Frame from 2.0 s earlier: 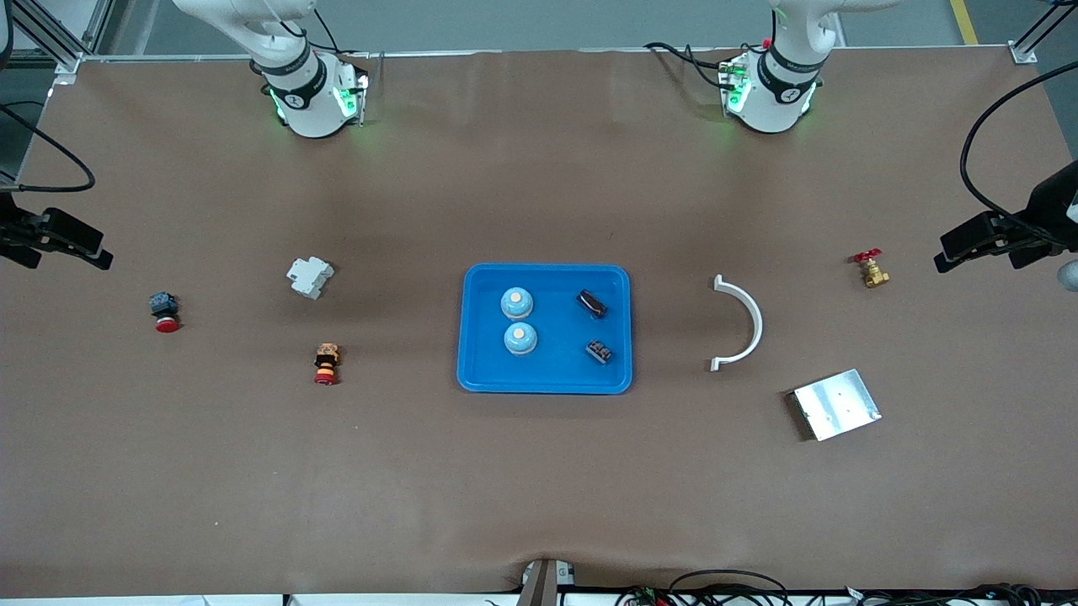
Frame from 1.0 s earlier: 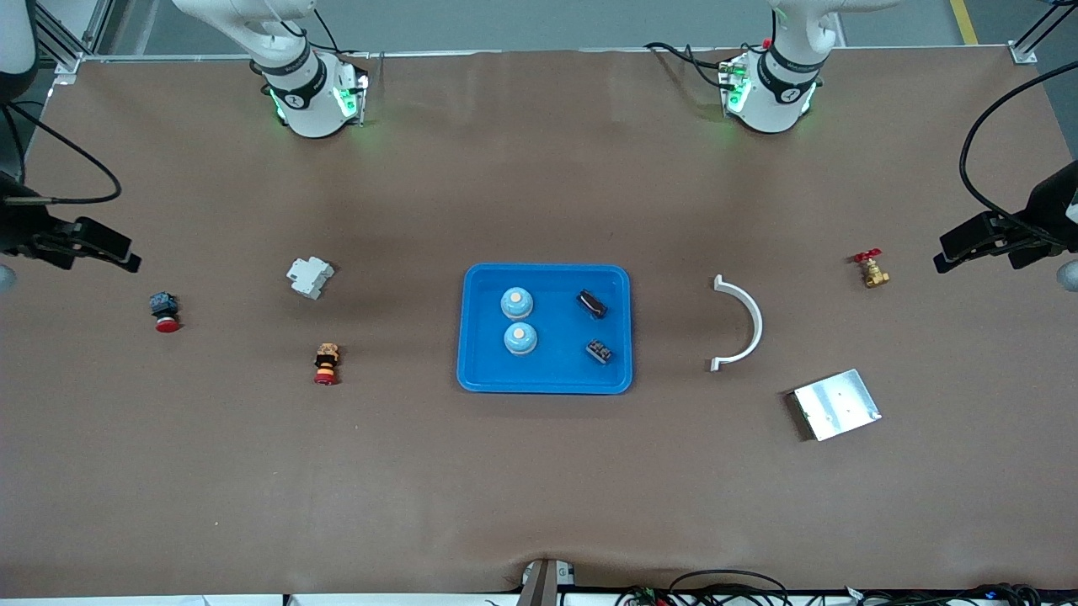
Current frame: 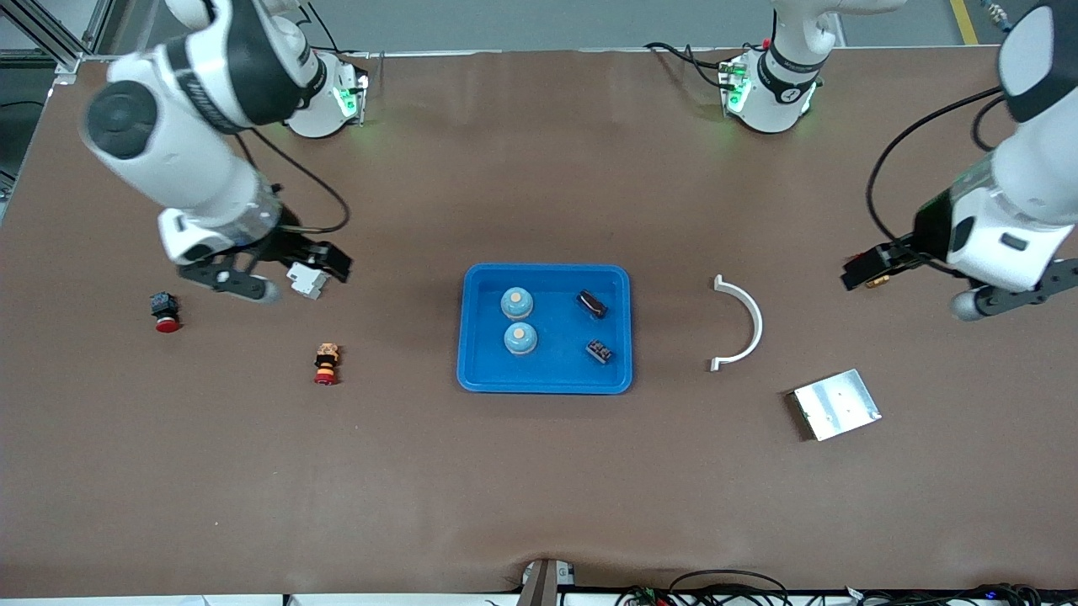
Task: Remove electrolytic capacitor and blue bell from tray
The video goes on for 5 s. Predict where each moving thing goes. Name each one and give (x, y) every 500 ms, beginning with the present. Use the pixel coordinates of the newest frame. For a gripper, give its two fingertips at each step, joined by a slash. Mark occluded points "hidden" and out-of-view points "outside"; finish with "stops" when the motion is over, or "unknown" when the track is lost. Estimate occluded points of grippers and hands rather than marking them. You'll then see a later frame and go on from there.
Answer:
blue dome bell: (517, 303) (517, 303) (517, 303) (517, 303) (517, 303) (517, 303) (517, 302) (516, 301) (515, 300) (459, 311) (370, 320)
robot's left gripper: (849, 284)/(907, 265) (735, 297)/(786, 270) (638, 329)/(679, 297) (576, 336)/(610, 303) (573, 327)/(606, 297) (580, 333)/(609, 301) (581, 334)/(606, 300) (573, 326)/(598, 293) (573, 323)/(598, 290) (579, 315)/(591, 298) (580, 315)/(589, 303)
robot's right gripper: (291, 263)/(341, 277) (401, 257)/(447, 275) (466, 260)/(507, 279) (488, 268)/(526, 288) (497, 282)/(534, 302) (497, 293)/(534, 311) (500, 296)/(532, 312) (507, 301)/(532, 313) (499, 295)/(526, 307) (436, 307)/(468, 317) (348, 315)/(383, 320)

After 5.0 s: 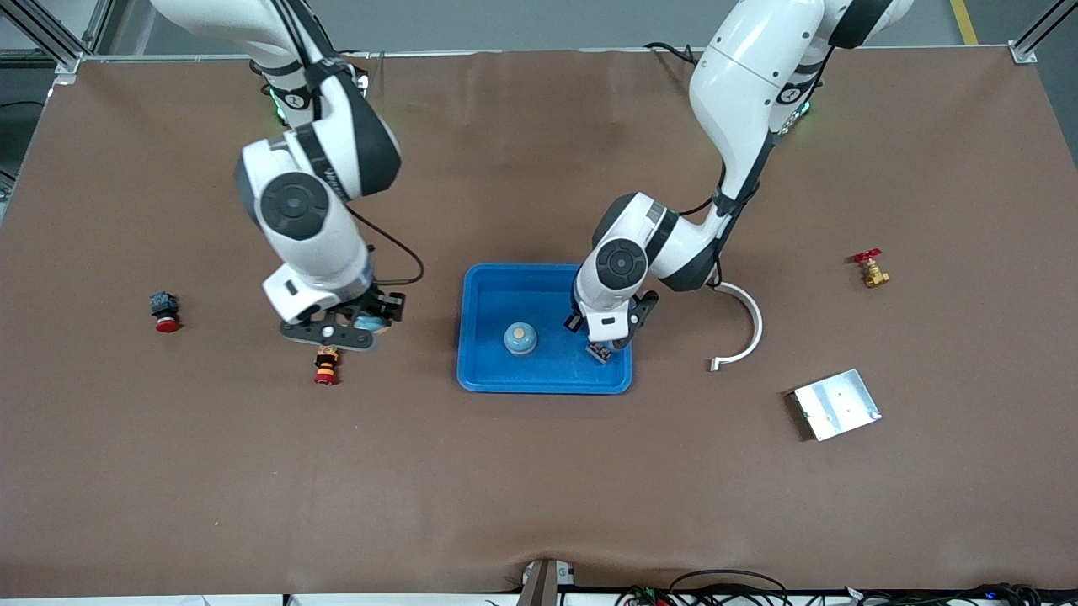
blue dome bell: (372, 320) (292, 309) (239, 297) (221, 284) (203, 271) (198, 265) stops
robot's left gripper: (580, 315)/(589, 303) (594, 306)/(604, 294) (650, 300)/(664, 293) (692, 306)/(708, 303) (718, 314)/(735, 313) (715, 319)/(731, 319) (712, 322)/(728, 322) (713, 322)/(728, 322) (703, 323)/(736, 324) (698, 326)/(741, 325) (681, 334)/(721, 319)
robot's right gripper: (350, 315)/(385, 320) (268, 310)/(304, 310) (212, 293)/(245, 289) (202, 286)/(232, 280) (181, 273)/(209, 266) (175, 271)/(202, 262) (185, 263)/(212, 255) (179, 260)/(206, 252) (180, 262)/(207, 254) (186, 264)/(213, 257) (178, 265)/(216, 254)

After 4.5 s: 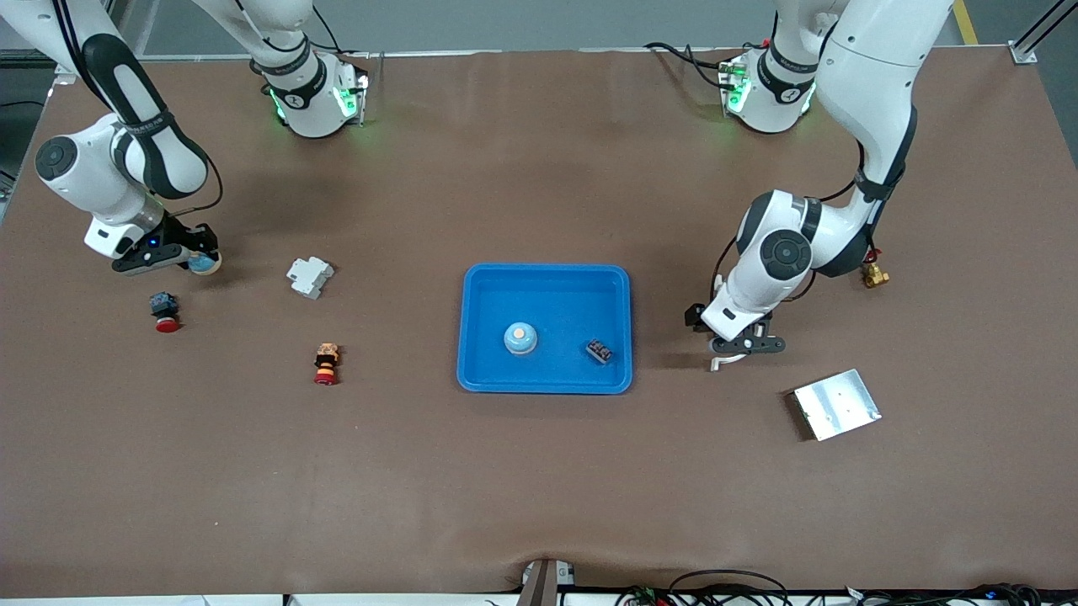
robot's left gripper: (698, 326)/(741, 325) (682, 334)/(722, 319) (663, 347)/(698, 320) (624, 378)/(652, 344) (601, 377)/(628, 343) (590, 369)/(615, 334) (587, 364)/(611, 330) (588, 363)/(612, 329) (595, 355)/(605, 341) (596, 359)/(604, 347) (613, 363)/(624, 351)
robot's right gripper: (186, 264)/(213, 257) (178, 265)/(216, 254) (178, 267)/(219, 255) (204, 278)/(248, 270) (258, 285)/(306, 282) (349, 293)/(397, 298) (419, 309)/(464, 321) (478, 307)/(520, 323) (499, 316)/(539, 332) (503, 323)/(543, 338) (502, 326)/(542, 341)

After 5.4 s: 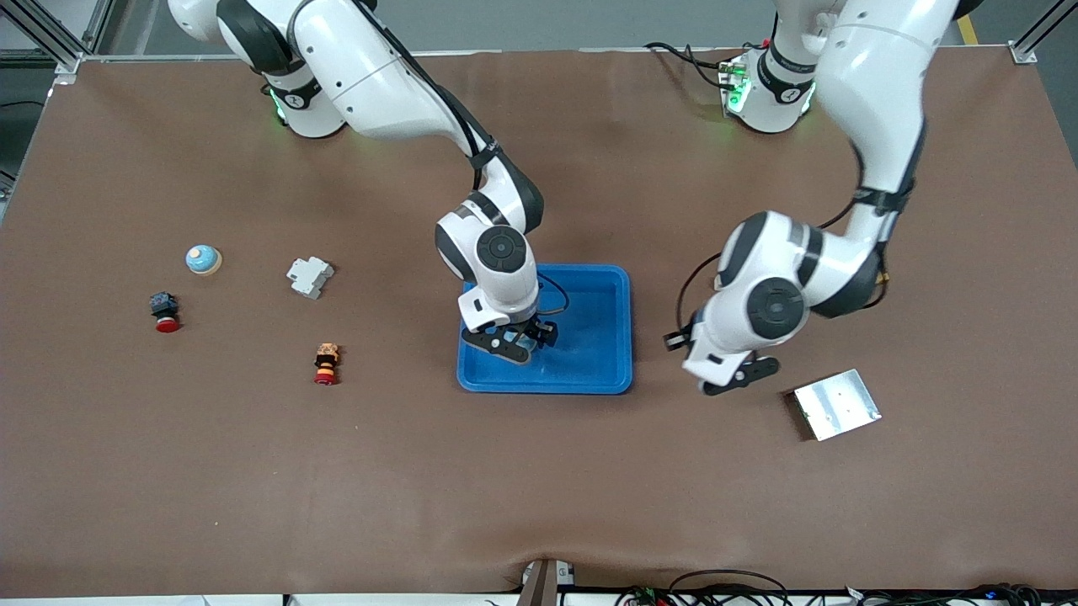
blue dome bell: (520, 338) (520, 338) (519, 338) (489, 344) (411, 339) (350, 333) (308, 330) (266, 327) (252, 326) (256, 325) (266, 326)
robot's left gripper: (680, 338)/(695, 332) (748, 306)/(765, 305) (778, 317)/(795, 317) (779, 330)/(796, 330) (778, 326)/(795, 326) (780, 328)/(796, 329) (777, 333)/(793, 333) (777, 334)/(794, 334) (767, 333)/(809, 333) stops
robot's right gripper: (503, 329)/(541, 343) (511, 334)/(537, 344) (510, 324)/(537, 336) (479, 333)/(508, 344) (393, 332)/(425, 339) (314, 331)/(347, 333) (252, 330)/(284, 328) (234, 326)/(264, 324) (224, 322)/(255, 319) (238, 322)/(267, 319) (251, 325)/(279, 322)

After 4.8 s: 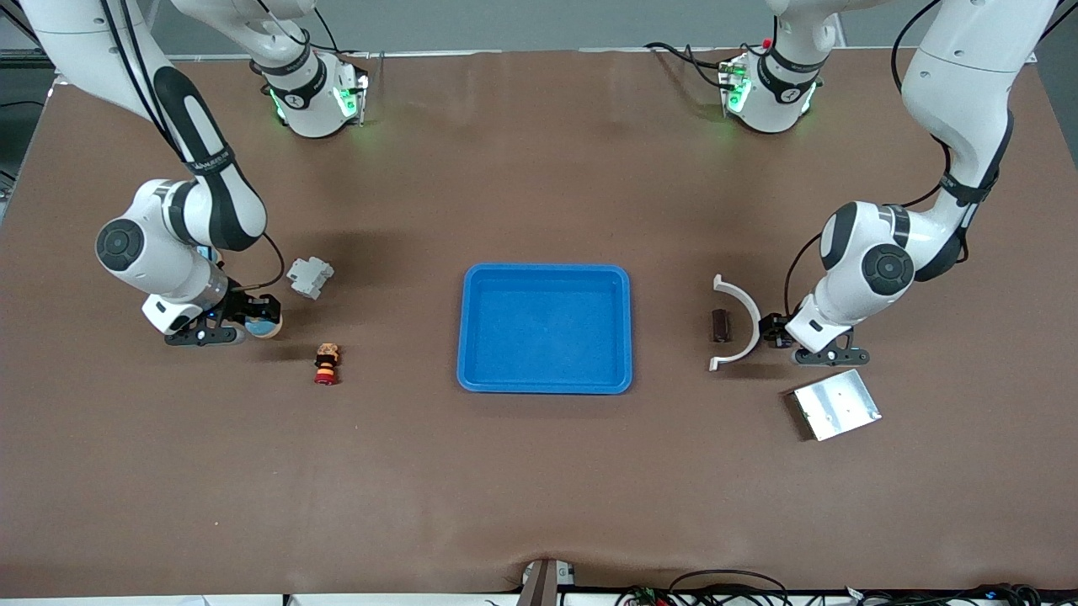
robot's left gripper: (770, 335)/(814, 335) (787, 324)/(834, 324) (850, 303)/(901, 302) (903, 284)/(964, 280) (928, 270)/(993, 266) (933, 271)/(998, 267) stops
robot's right gripper: (246, 321)/(274, 319) (253, 328)/(281, 326) (259, 331)/(287, 328) (260, 332)/(288, 330) (252, 331)/(293, 327) (253, 334)/(295, 329) (270, 324)/(314, 321) (206, 327)/(259, 323) (144, 325)/(202, 325) (101, 297)/(162, 298) (65, 266)/(131, 267)

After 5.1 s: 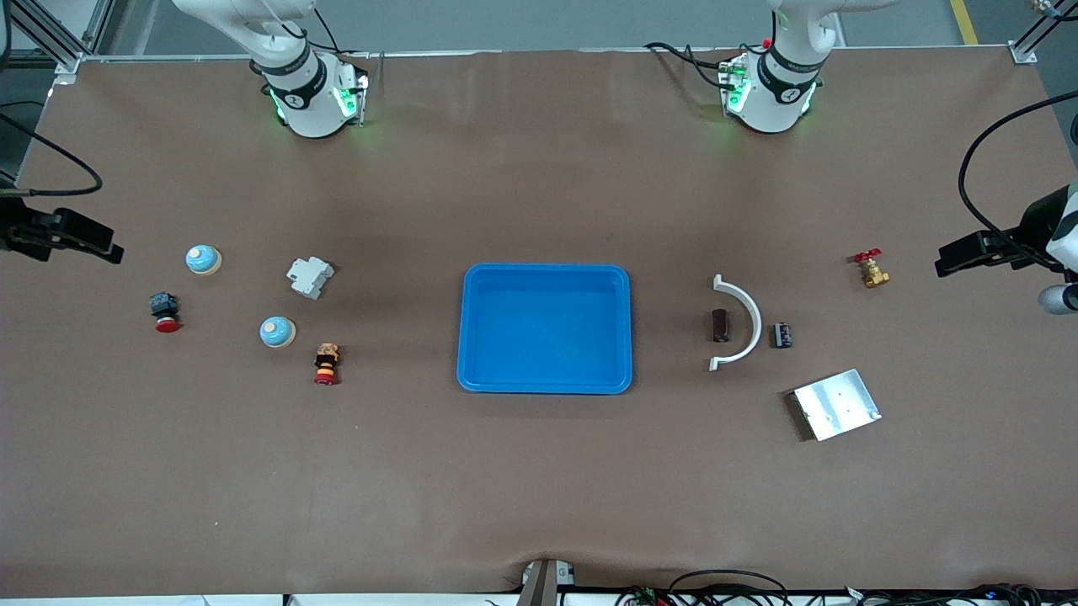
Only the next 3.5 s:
robot's left gripper: (939, 271)/(1007, 264) (933, 266)/(1000, 258) (925, 265)/(992, 259) (928, 265)/(996, 259) (941, 228)/(1012, 221) (928, 214)/(997, 208) stops
robot's right gripper: (53, 256)/(120, 258) (34, 240)/(102, 244) (32, 229)/(100, 232) (28, 216)/(97, 219) stops

